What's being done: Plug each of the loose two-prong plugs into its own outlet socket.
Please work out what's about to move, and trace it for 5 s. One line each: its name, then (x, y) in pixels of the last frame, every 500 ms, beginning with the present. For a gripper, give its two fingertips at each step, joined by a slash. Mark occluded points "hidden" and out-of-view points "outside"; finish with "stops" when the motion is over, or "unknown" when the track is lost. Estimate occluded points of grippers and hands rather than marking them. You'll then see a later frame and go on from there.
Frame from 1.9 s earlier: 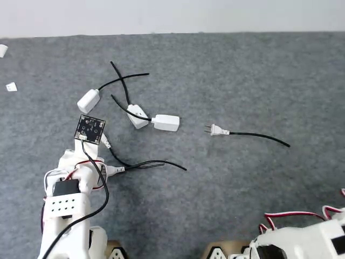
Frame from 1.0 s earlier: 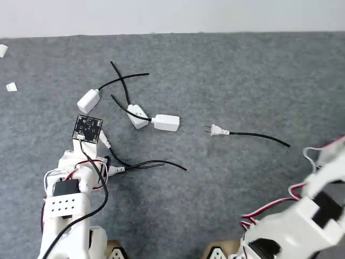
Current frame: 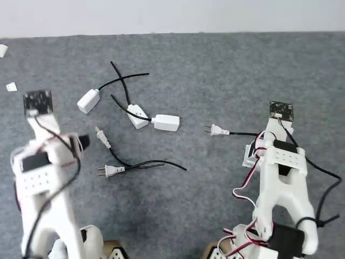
white outlet socket with black cord: (102, 91) (102, 91) (103, 91) (99, 89) (94, 86) (107, 98) (148, 132) (179, 153) (177, 154) stops
left gripper: (59, 146)/(88, 140) (61, 114)/(84, 116) (73, 99)/(94, 107) (80, 95)/(97, 104) (80, 92)/(92, 99) (95, 108)/(109, 111) (134, 143)/(149, 147) (164, 164)/(178, 169) (162, 165)/(175, 172) (161, 166)/(173, 175) (161, 165)/(172, 176)

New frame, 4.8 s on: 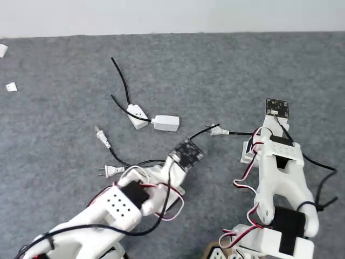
white outlet socket with black cord: (177, 154) (179, 157) (180, 159) (183, 163) (184, 165) (184, 165) (184, 165) (184, 165) (184, 165) (184, 166) (183, 168)
left gripper: (162, 165)/(174, 176) (159, 164)/(169, 175) (156, 163)/(165, 175) (157, 165)/(164, 174) (165, 168)/(171, 175) (170, 166)/(174, 173) (164, 165)/(170, 175) (165, 166)/(171, 175) (165, 168)/(171, 176) (164, 170)/(170, 180) (162, 165)/(168, 178)

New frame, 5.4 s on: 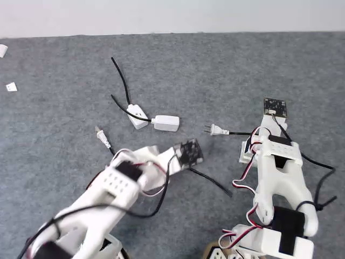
white outlet socket with black cord: (180, 170) (180, 172) (180, 169) (181, 157) (180, 158) (177, 154) (177, 157) (176, 156) (173, 149) (168, 132) (164, 142)
white two-prong plug with black cord: hidden (136, 165) (136, 165) hidden hidden (134, 160) (131, 160) (130, 162) (132, 166) (142, 178) (145, 189)
left gripper: (162, 160)/(166, 173) (166, 162)/(169, 173) (164, 159)/(168, 171) (160, 152)/(164, 166) (159, 154)/(164, 168) (155, 152)/(161, 167) (151, 152)/(157, 169) (150, 153)/(157, 169) (148, 152)/(160, 166) (148, 147)/(165, 158) (149, 161)/(169, 169)

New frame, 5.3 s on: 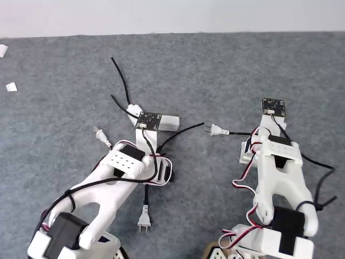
white outlet socket with black cord: (161, 149) (161, 148) (163, 150) (164, 152) (162, 146) (155, 140) (146, 136) (137, 133) (132, 134) (130, 138) (130, 138)
white two-prong plug with black cord: (119, 152) (119, 152) (119, 152) (119, 152) (116, 151) (110, 145) (104, 137) (98, 129) (96, 126) stops
white two-prong plug with black cord: (147, 196) (144, 195) (145, 195) (145, 195) (138, 189) (129, 183) (123, 178) (117, 173) (115, 172) stops
left gripper: (149, 169)/(171, 176) (144, 159)/(160, 167) (145, 158)/(159, 168) (150, 166)/(162, 178) (147, 159)/(159, 171) (136, 147)/(148, 159) (127, 141)/(136, 154) (117, 135)/(124, 150) (110, 133)/(117, 148) (105, 135)/(113, 148) (67, 167)/(77, 168)
right gripper: (251, 154)/(258, 155) (251, 154)/(258, 155) (251, 154)/(258, 155) (251, 154)/(258, 155) (251, 154)/(258, 155) (251, 154)/(258, 156) (250, 154)/(257, 156) (250, 154)/(257, 156) (250, 154)/(257, 156) (250, 154)/(257, 156) (206, 152)/(213, 151)

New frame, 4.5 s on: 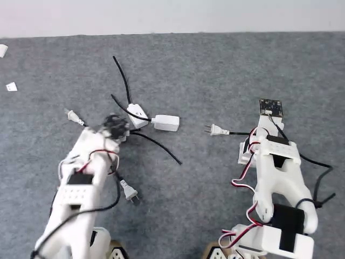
white outlet socket with black cord: (130, 138) (130, 138) (130, 138) (132, 138) (148, 151) (164, 175) (164, 176) (164, 176) (166, 176) (165, 176) (162, 180)
left gripper: (105, 135)/(113, 148) (67, 167)/(77, 168) (58, 170)/(72, 167) (44, 162)/(59, 156) (39, 159)/(54, 152) stops
right gripper: (250, 154)/(257, 156) (206, 152)/(213, 151) (169, 156)/(180, 149) (170, 155)/(177, 151) (177, 169)/(182, 165) (186, 197)/(191, 193) (180, 178)/(192, 170) (148, 169)/(164, 158) (148, 166)/(163, 155) (146, 164)/(163, 153) (152, 167)/(168, 161)

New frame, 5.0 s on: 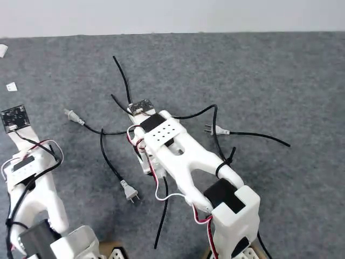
white outlet socket with black cord: (162, 180) (165, 182) (168, 184) stops
white two-prong plug with black cord: (240, 134) (240, 134) (240, 134) (240, 134) (240, 134) (240, 134) (240, 140) (244, 152) (240, 148) stops
left gripper: (40, 159)/(55, 152) (54, 156)/(71, 149) (67, 154)/(86, 147) (87, 154)/(108, 148) (107, 153)/(131, 149) (120, 152)/(145, 148) (119, 151)/(145, 146) (116, 151)/(142, 145) stops
right gripper: (152, 167)/(168, 161) (171, 155)/(187, 150) (191, 143)/(207, 138) (204, 139)/(219, 132) (215, 137)/(228, 128) (225, 136)/(233, 126) (231, 143)/(232, 133) (233, 155)/(232, 145) (227, 146)/(228, 134) (213, 122)/(216, 136) (224, 135)/(230, 150)

